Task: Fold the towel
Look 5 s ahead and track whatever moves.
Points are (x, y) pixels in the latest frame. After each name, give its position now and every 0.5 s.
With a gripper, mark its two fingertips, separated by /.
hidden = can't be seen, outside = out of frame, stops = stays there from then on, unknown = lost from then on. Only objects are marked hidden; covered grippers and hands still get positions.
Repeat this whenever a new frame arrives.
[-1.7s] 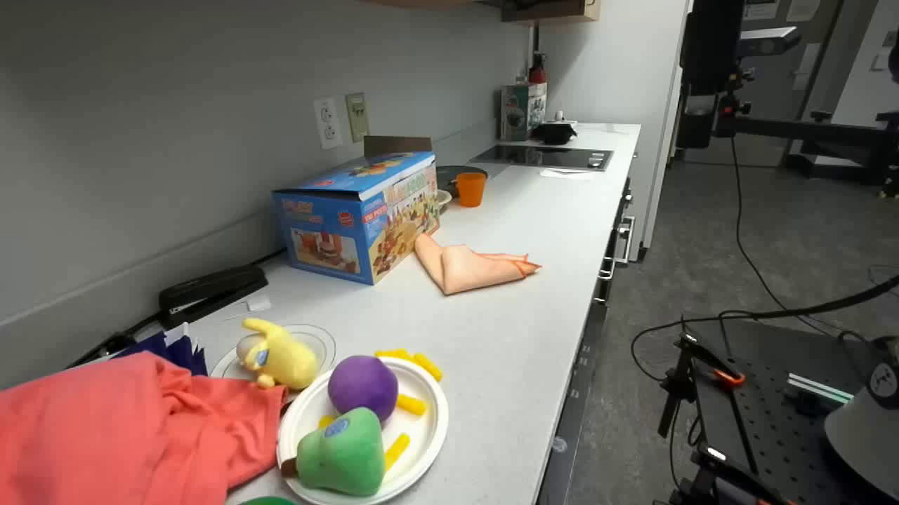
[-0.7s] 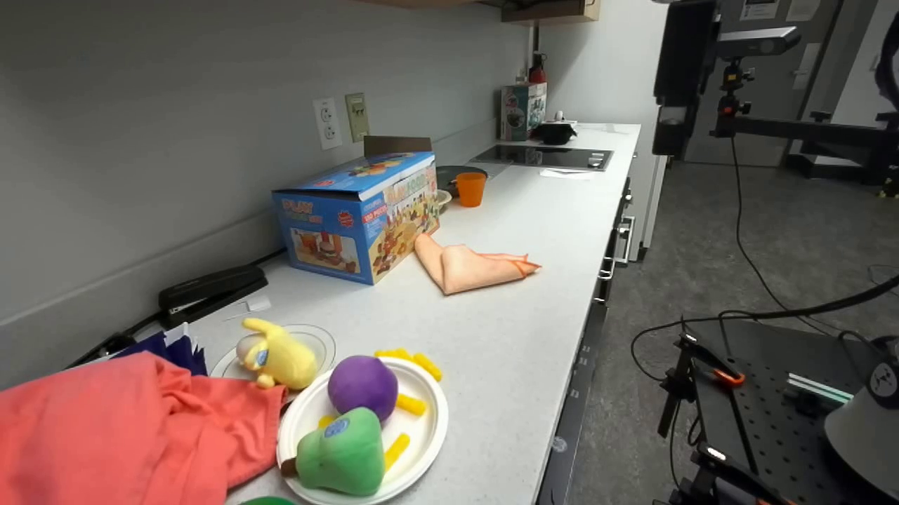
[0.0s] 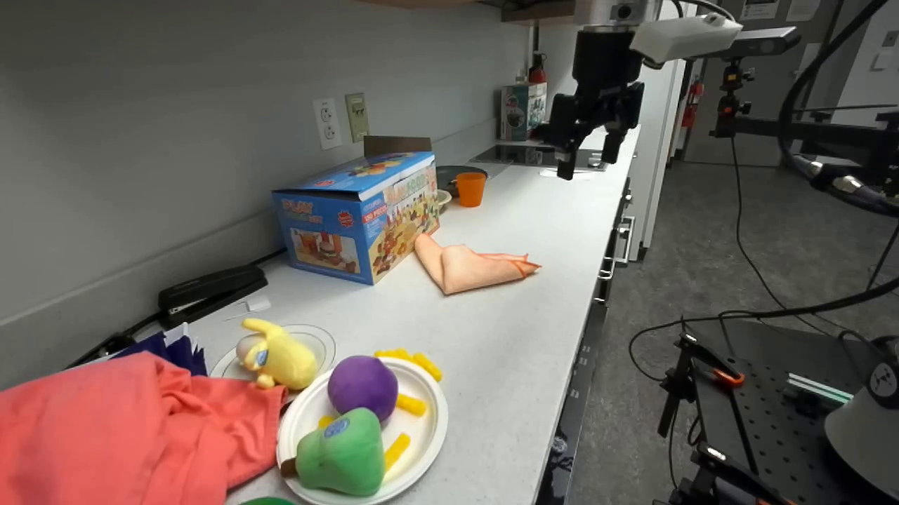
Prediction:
gripper: (607, 160)/(567, 176) (593, 173)/(555, 190) (598, 172)/(577, 204) (560, 178)/(545, 215) (543, 214)/(531, 246) (533, 213)/(524, 245) (532, 211)/(524, 244) (524, 221)/(532, 254) (490, 252)/(502, 286) (483, 242)/(496, 275) (488, 246)/(501, 278)

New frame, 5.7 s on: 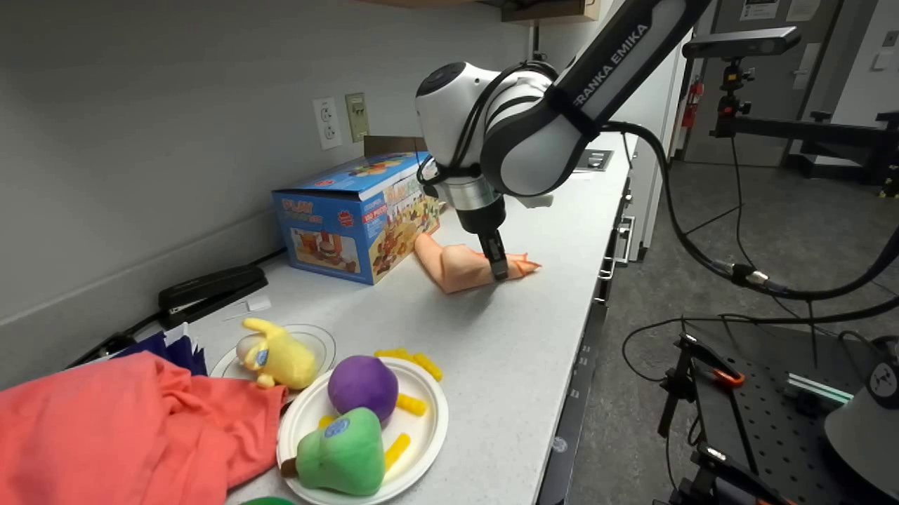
peach towel: (472, 265) (462, 256) (454, 245) (451, 242) (448, 239) stops
gripper: (495, 262)/(501, 276) (480, 250)/(480, 251) (463, 230)/(462, 231) (449, 234)/(449, 235) (446, 220)/(445, 221) (456, 212)/(447, 223) (460, 204)/(442, 228) (459, 233)/(454, 267) (452, 227)/(455, 264) (451, 223)/(454, 260) (445, 219)/(446, 253)

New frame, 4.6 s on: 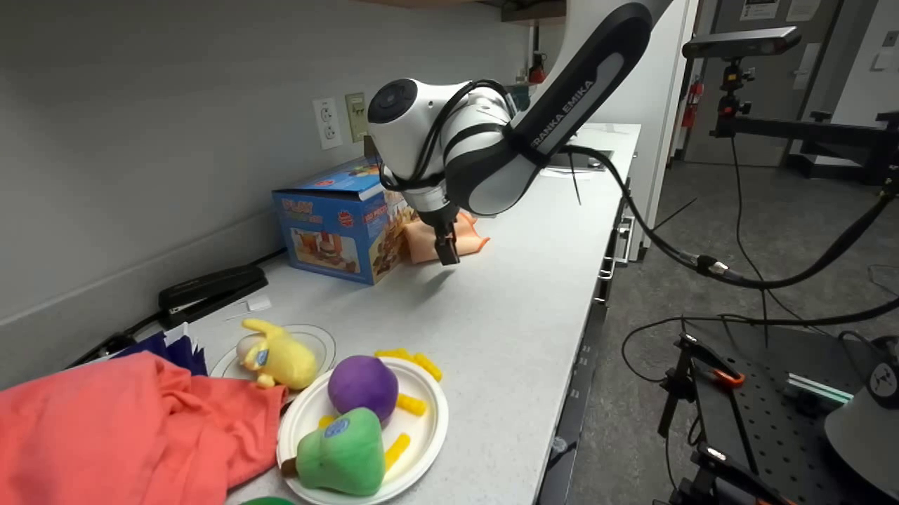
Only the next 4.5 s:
peach towel: (445, 237) (445, 237) (444, 236) (439, 244) (422, 265) (409, 279) (427, 282) (455, 281) (483, 280) (506, 279)
gripper: (450, 222)/(453, 259) (444, 221)/(445, 252) (443, 235)/(443, 244) (442, 250)/(442, 251) (425, 274)/(425, 275) (411, 276)/(412, 277) (440, 273)/(441, 274) (487, 247)/(488, 248) (513, 228)/(524, 238) (515, 212)/(537, 235)

